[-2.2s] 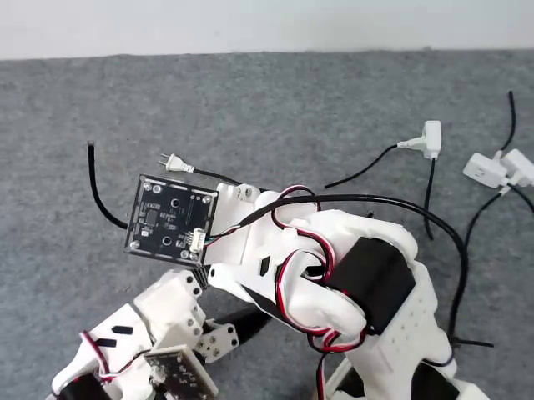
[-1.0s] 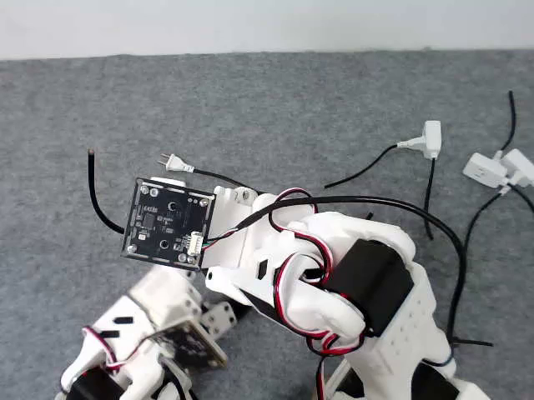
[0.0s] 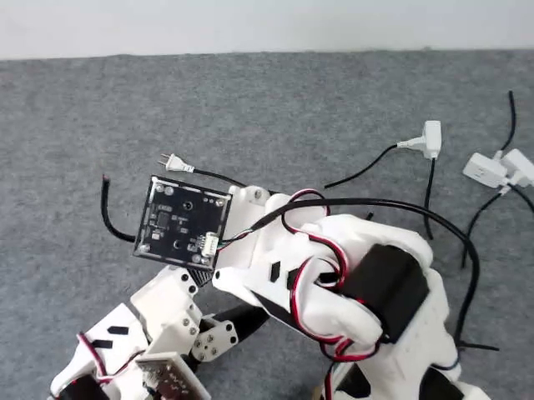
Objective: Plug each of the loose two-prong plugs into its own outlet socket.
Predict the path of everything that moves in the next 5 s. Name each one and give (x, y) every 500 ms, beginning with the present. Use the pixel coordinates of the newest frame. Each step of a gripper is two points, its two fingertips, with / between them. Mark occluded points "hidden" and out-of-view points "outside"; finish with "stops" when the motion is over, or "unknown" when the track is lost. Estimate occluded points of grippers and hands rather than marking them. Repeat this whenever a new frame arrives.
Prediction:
white two-prong plug with black cord: (203, 246) (207, 249) (219, 252) (238, 252) (238, 249) (237, 254) (235, 260) (234, 267) (246, 281) (255, 273) (257, 268)
left gripper: (228, 262)/(277, 307) (221, 258)/(271, 298) (213, 251)/(262, 291) (206, 240)/(259, 279) (217, 241)/(262, 278) (220, 245)/(265, 283) (223, 251)/(267, 289) (225, 256)/(270, 295) (219, 254)/(264, 292) (223, 253)/(264, 288) (214, 239)/(254, 267)
right gripper: (203, 257)/(211, 236) (206, 260)/(215, 239) (217, 263)/(227, 242) (234, 262)/(245, 243) (234, 259)/(245, 240) (233, 263)/(244, 244) (231, 270)/(243, 251) (230, 276)/(241, 257) (242, 290)/(254, 272) (249, 282)/(261, 263) (251, 277)/(264, 260)

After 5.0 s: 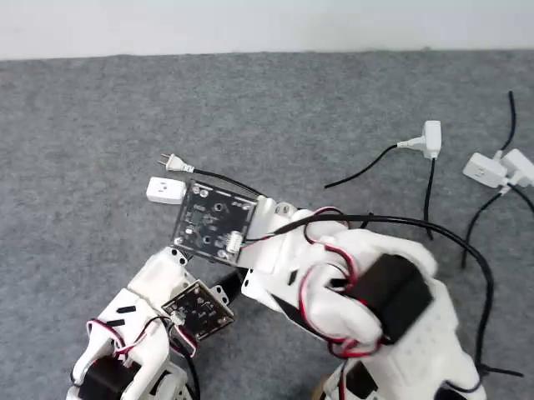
white two-prong plug with black cord: (257, 268) (265, 264) (282, 265) (283, 273) (284, 278) (281, 281) (279, 283) (277, 284) stops
left gripper: (214, 239)/(254, 267) (212, 224)/(251, 252) (200, 202)/(242, 225) stops
right gripper: (251, 277)/(264, 260) (258, 271)/(272, 257) (274, 271)/(288, 258) (276, 279)/(290, 266) (277, 284)/(290, 272) (275, 287)/(288, 275) (273, 289)/(285, 277) (272, 290)/(284, 278) stops

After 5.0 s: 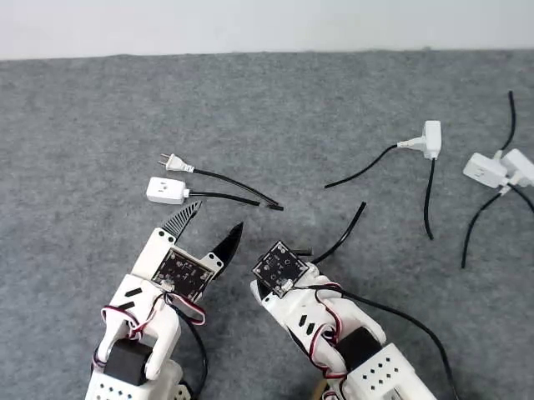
right gripper: (269, 292)/(281, 280) (269, 292)/(280, 280) (267, 295)/(277, 282) (269, 295)/(278, 280) (270, 292)/(291, 250) (271, 292)/(296, 246) (276, 290)/(301, 255) (277, 292)/(297, 258) (279, 294)/(292, 260) (278, 294)/(289, 268) (276, 293)/(286, 274)

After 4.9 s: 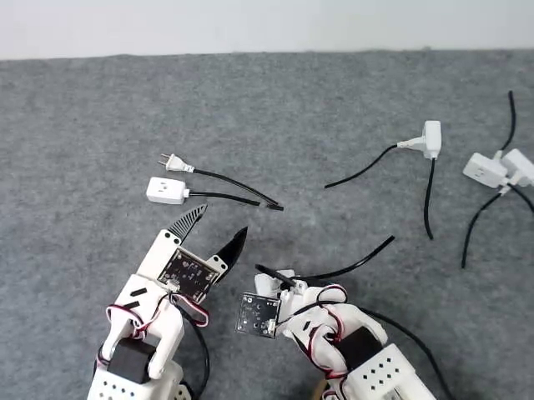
white two-prong plug with black cord: (273, 282) (275, 277) (276, 273) (276, 273) (276, 273) (276, 273) (276, 273) (276, 273) (275, 273) (268, 268) (263, 266)
white outlet socket with black cord: (275, 283) (276, 281) (277, 278) (277, 278) (277, 278) (277, 278) (277, 278) (277, 278) (276, 278) (269, 273) (266, 270)
right gripper: (275, 292)/(281, 277) (283, 294)/(306, 262) (288, 296)/(322, 254) (284, 299)/(312, 263) (284, 299)/(299, 275) (295, 290)/(307, 268) (298, 282)/(311, 260) (281, 289)/(290, 264) (279, 289)/(285, 266) (273, 285)/(281, 263) (270, 283)/(279, 262)

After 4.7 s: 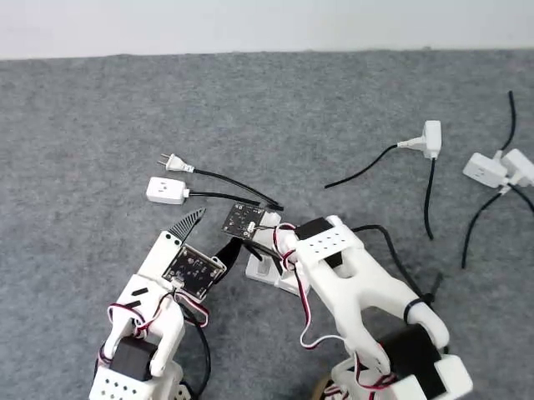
white two-prong plug with black cord: (264, 266) (263, 266) (303, 249) (367, 207) (443, 220) (441, 238) stops
white outlet socket with black cord: (266, 270) (265, 270) (305, 258) (385, 218) (466, 223) (465, 243) stops
left gripper: (206, 208)/(246, 231) (206, 208)/(246, 232) (208, 206)/(248, 228) (208, 206)/(248, 228) (208, 206)/(248, 228) (208, 206)/(248, 228) (208, 206)/(248, 228) (208, 202)/(249, 224) (208, 202)/(248, 225) (159, 196)/(205, 207) (111, 190)/(162, 190)
right gripper: (270, 283)/(279, 262) (270, 283)/(279, 262) (310, 270)/(320, 250) (386, 233)/(400, 216) (457, 234)/(479, 227) (454, 244)/(482, 236) (418, 223)/(446, 210) (337, 220)/(361, 201) (270, 223)/(289, 199) (231, 218)/(248, 191) (193, 213)/(207, 183)

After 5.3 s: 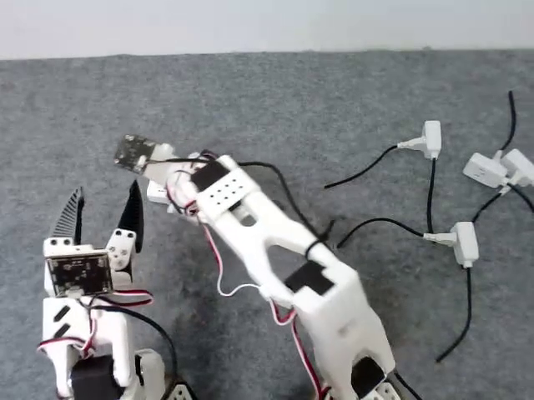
white outlet socket with black cord: (166, 191) (166, 191) (167, 196) (169, 205) (188, 216) (209, 232) (225, 252) (240, 273) (238, 269) (240, 264) (251, 259)
left gripper: (82, 187)/(136, 179) (78, 191)/(132, 186) (75, 196)/(129, 190) (72, 200)/(125, 192) (65, 204)/(117, 194) (63, 206)/(114, 195) (64, 207)/(115, 196) stops
right gripper: (169, 210)/(182, 178) (168, 210)/(180, 178) (169, 214)/(180, 185) (172, 220)/(181, 196) (193, 229)/(200, 206) (215, 246)/(222, 222) (231, 266)/(238, 243) (246, 287)/(254, 264) (244, 283)/(251, 261) (251, 277)/(255, 253) (260, 266)/(265, 239)

